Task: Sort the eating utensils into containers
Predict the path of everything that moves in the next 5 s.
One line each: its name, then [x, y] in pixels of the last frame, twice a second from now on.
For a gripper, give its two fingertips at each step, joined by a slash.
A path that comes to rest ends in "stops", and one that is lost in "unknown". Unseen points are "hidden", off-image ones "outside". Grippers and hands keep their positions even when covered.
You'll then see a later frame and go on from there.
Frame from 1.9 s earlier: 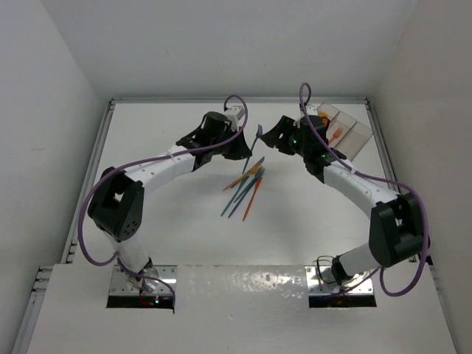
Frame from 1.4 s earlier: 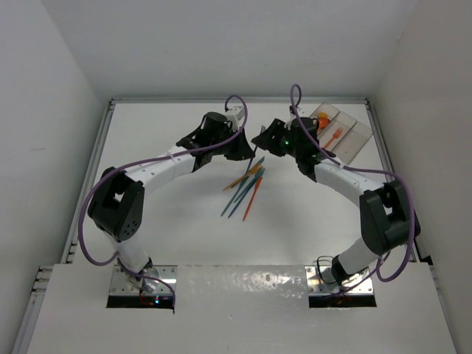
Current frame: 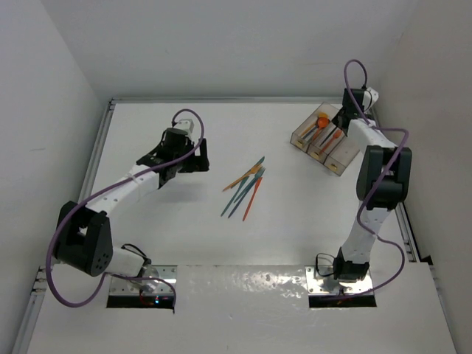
dark blue fork: [332, 133] [334, 144] stops
teal fork: [249, 185] [249, 185] [249, 185] [249, 185] [249, 185] [249, 185] [250, 183] [261, 172] [294, 148] [320, 133] [333, 134]
robot's left gripper: [185, 163]/[208, 163] [187, 165]/[210, 166] [191, 166]/[213, 167] [191, 166]/[213, 167] [191, 166]/[213, 167] [191, 166]/[213, 167] [191, 166]/[213, 167] [191, 166]/[213, 167] [191, 166]/[213, 167] [192, 168]/[214, 169] [195, 169]/[217, 171]
robot's right gripper: [341, 123]/[341, 123] [332, 129]/[341, 135] [287, 137]/[294, 138] [266, 167]/[274, 168] [262, 171]/[267, 172] [261, 172]/[263, 172] [263, 169]/[263, 169] [270, 158]/[270, 157] [309, 132]/[309, 132] [356, 102]/[357, 102] [348, 122]/[348, 122]

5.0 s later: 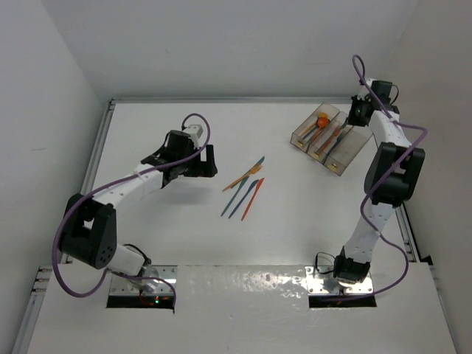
teal fork: [333, 135] [328, 143] stops
yellow-orange fork: [243, 178] [243, 178] [243, 178] [243, 178] [243, 178] [245, 178] [281, 146] [323, 133] [324, 137] stops
robot's left gripper: [195, 169]/[217, 171] [196, 170]/[218, 172] [190, 169]/[212, 170] [181, 165]/[205, 164] [181, 165]/[205, 164] [181, 165]/[205, 164] [183, 165]/[207, 165] [189, 163]/[212, 164] [192, 168]/[214, 169] [192, 168]/[213, 170] [184, 163]/[207, 162]
robot's right gripper: [348, 122]/[348, 122] [331, 128]/[340, 130] [274, 134]/[283, 136] [252, 170]/[260, 173] [248, 171]/[254, 174] [249, 169]/[251, 170] [274, 135]/[275, 136] [335, 119]/[336, 120] [334, 123]/[337, 125] [327, 121]/[333, 124] [267, 179]/[276, 180]

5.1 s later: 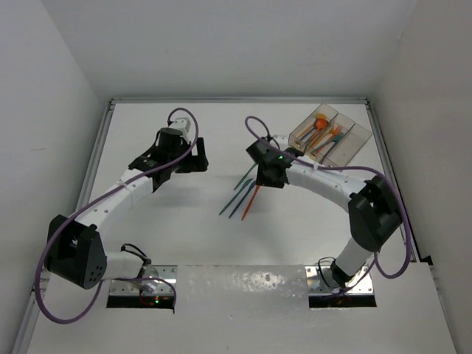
red-orange knife: [253, 199] [253, 199] [258, 199] [283, 185] [322, 157] [348, 143] [343, 152] stops
dark blue knife: [243, 198] [243, 198] [243, 198] [243, 198] [243, 198] [243, 198] [243, 198] [243, 198] [243, 198] [242, 198] [271, 191]
robot's right gripper: [264, 182]/[274, 183] [248, 203]/[256, 205] [250, 207]/[254, 208] [282, 202]/[282, 202] [339, 156]/[339, 157] [345, 143]/[346, 143] [340, 155]/[343, 156] [310, 144]/[318, 148] [254, 186]/[264, 189] [238, 201]/[243, 203] [265, 204]/[265, 204]

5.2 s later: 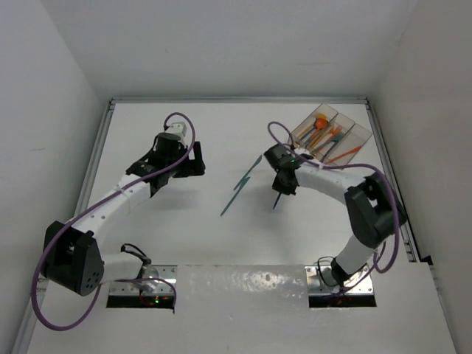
dark blue knife: [283, 188] [333, 150] [343, 148] [346, 155] [349, 159] stops
teal knife: [235, 196] [235, 196] [235, 196] [235, 196] [235, 196] [235, 196] [240, 196] [285, 191] [336, 145] [337, 146] [346, 158]
robot's right gripper: [282, 191]/[283, 192] [342, 145]/[342, 146] [347, 143]/[347, 143] [337, 144]/[345, 150] [276, 165]/[287, 169] [232, 191]/[243, 194] [235, 198]/[237, 199] [283, 194]/[284, 194] [349, 132]/[349, 132] [347, 140]/[348, 140] [340, 147]/[346, 152]

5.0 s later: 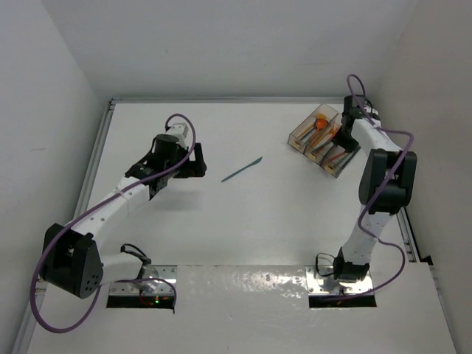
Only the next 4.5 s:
teal knife: [242, 170] [242, 170] [242, 170] [244, 172] [277, 165] [332, 148] [340, 148] [344, 153] stops
robot's left gripper: [182, 167]/[205, 167] [180, 168]/[203, 167] [176, 164]/[200, 163] [175, 164]/[199, 162] [175, 164]/[199, 162] [176, 164]/[200, 163] [176, 165]/[200, 164] [177, 166]/[201, 165] [163, 160]/[189, 158] [140, 166]/[168, 161]
robot's right gripper: [338, 146]/[345, 151] [281, 145]/[290, 150] [237, 165]/[246, 168] [239, 173]/[241, 174] [266, 184]/[267, 184] [338, 138]/[339, 139] [345, 146]/[345, 146] [346, 137]/[361, 145] [347, 154]/[375, 167] [329, 179]/[358, 184]

